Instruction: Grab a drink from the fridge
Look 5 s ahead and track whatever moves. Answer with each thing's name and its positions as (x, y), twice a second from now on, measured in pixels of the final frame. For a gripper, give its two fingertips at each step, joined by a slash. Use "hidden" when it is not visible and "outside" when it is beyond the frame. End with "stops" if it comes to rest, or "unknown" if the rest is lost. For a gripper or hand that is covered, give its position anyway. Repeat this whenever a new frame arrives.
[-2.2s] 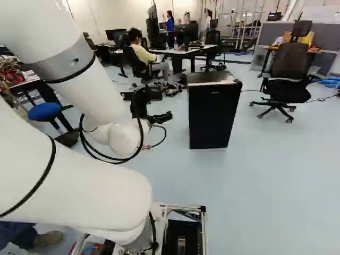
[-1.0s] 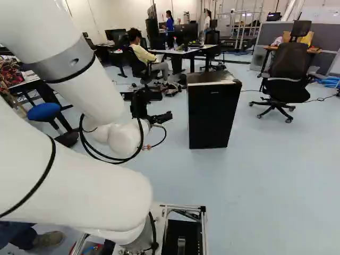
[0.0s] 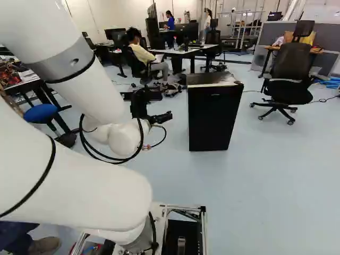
black mini fridge door: (212, 118) (211, 120) (208, 122) (204, 124) (200, 126) (197, 127) (194, 127) (192, 127) (190, 128) stops

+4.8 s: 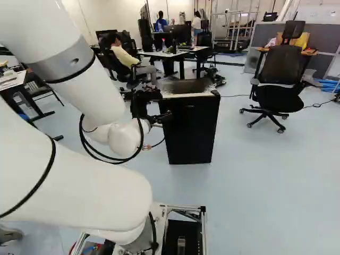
black gripper with orange fingertips: (171, 112)/(145, 107) (169, 111)/(144, 106) (164, 109)/(141, 104) (161, 107)/(139, 101) (159, 104)/(138, 98) (157, 102)/(136, 95) (156, 102)/(136, 95) (156, 106)/(138, 98) (159, 113)/(143, 104) (159, 113)/(143, 103) (161, 111)/(146, 101)

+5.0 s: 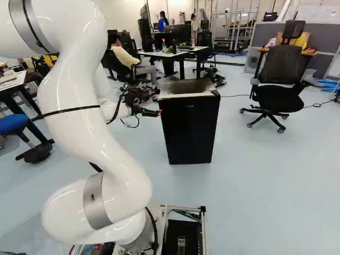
black gripper with orange fingertips: (161, 111)/(146, 101) (162, 110)/(147, 100) (163, 112)/(149, 102) (165, 114)/(151, 105) (165, 114)/(152, 105) (167, 112)/(153, 103) (168, 110)/(155, 101) (169, 109)/(156, 100) (170, 109)/(157, 100) stops

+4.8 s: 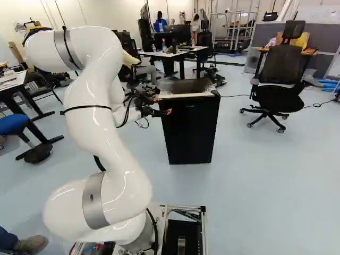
black mini fridge door: (189, 130) (190, 130) (190, 131) (190, 132) (190, 132) (191, 134) (191, 135) (192, 137) (193, 138) (195, 140) (197, 142)
black gripper with orange fingertips: (172, 109)/(159, 99) (172, 110)/(159, 100) (172, 112)/(159, 101) (173, 114)/(159, 103) (173, 116)/(159, 105) (173, 119)/(160, 107) (174, 121)/(161, 109) (175, 124)/(163, 111) (177, 127)/(165, 114) (180, 132)/(169, 117) (184, 136)/(173, 121)

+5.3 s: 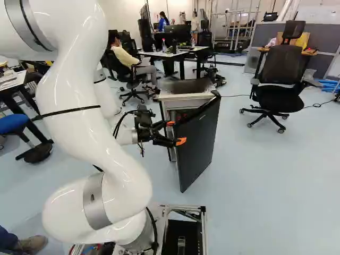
black mini fridge door: (198, 143) (201, 145) (203, 147) (206, 148) (209, 148) (212, 149) (216, 149) (219, 150) (223, 150) (227, 149) (231, 148)
black gripper with orange fingertips: (186, 139)/(176, 123) (191, 146)/(183, 127) (195, 152)/(190, 131) (200, 154)/(196, 133) (205, 154)/(203, 133) (210, 154)/(210, 132) (216, 154)/(217, 132) (221, 154)/(225, 132) (227, 155)/(232, 132) (234, 155)/(242, 132) (241, 155)/(251, 131)

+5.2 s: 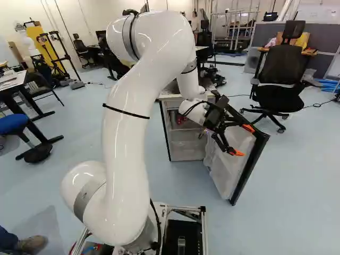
black gripper with orange fingertips: (244, 155)/(254, 131) (242, 154)/(249, 130) (240, 146)/(237, 122) (232, 135)/(221, 117) (225, 125)/(210, 111) (217, 118)/(198, 108) (209, 114)/(190, 107) (202, 116)/(182, 110) (198, 121)/(180, 114) (197, 122)/(179, 116) (196, 123)/(179, 117)

